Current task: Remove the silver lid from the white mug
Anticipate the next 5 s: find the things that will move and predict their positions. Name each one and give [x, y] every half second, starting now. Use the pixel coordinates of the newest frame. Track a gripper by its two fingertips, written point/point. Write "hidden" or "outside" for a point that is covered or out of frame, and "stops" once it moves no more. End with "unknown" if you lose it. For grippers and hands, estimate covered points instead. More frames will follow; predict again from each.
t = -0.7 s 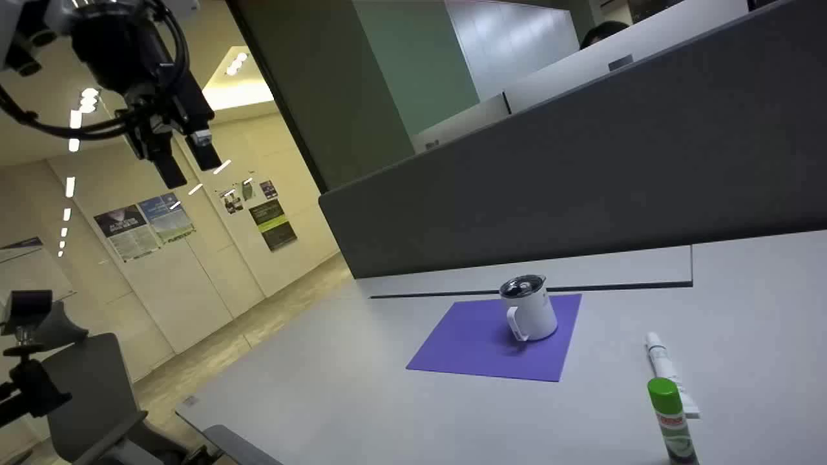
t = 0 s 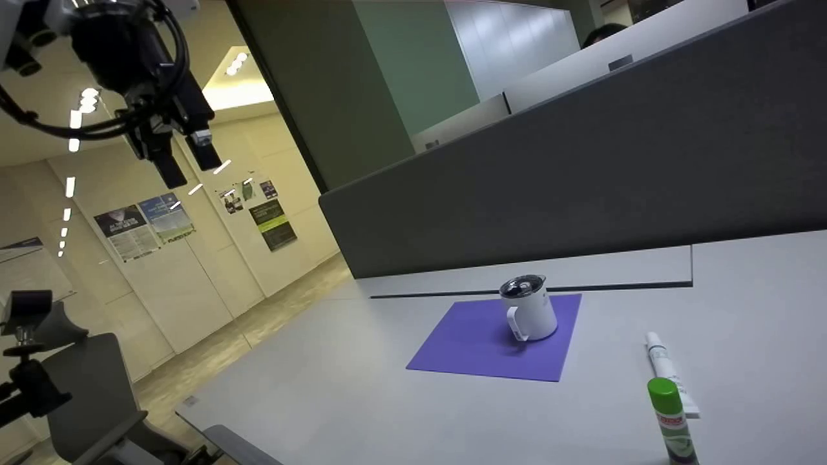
black two-finger gripper: [177, 185]/[212, 167] [277, 191]/[319, 167] [377, 197]/[426, 168] [404, 199]/[455, 170] [420, 200]/[471, 173] [442, 206]/[489, 182] [482, 229]/[508, 218] [499, 257]/[504, 256] [499, 274]/[505, 272] [502, 284]/[507, 282] [506, 289]/[511, 287]

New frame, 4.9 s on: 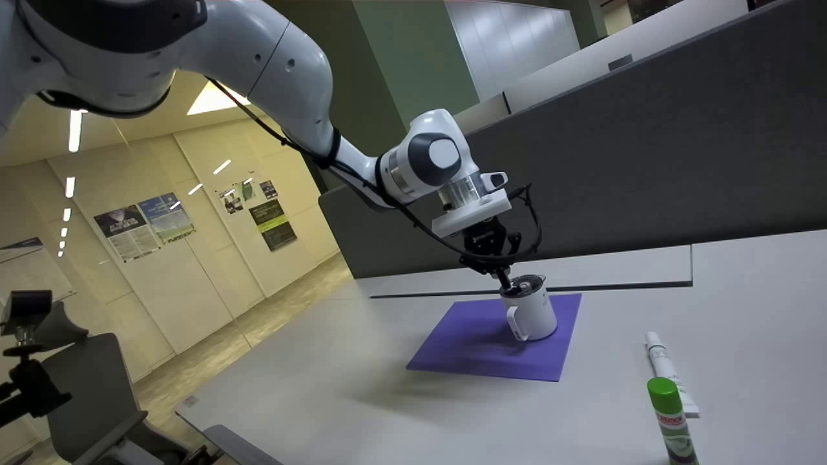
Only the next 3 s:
black two-finger gripper: [505, 289]/[510, 287] [508, 290]/[513, 287] [511, 290]/[516, 288] [513, 290]/[519, 287] [513, 279]/[518, 277] [499, 251]/[517, 246] [478, 215]/[517, 205]

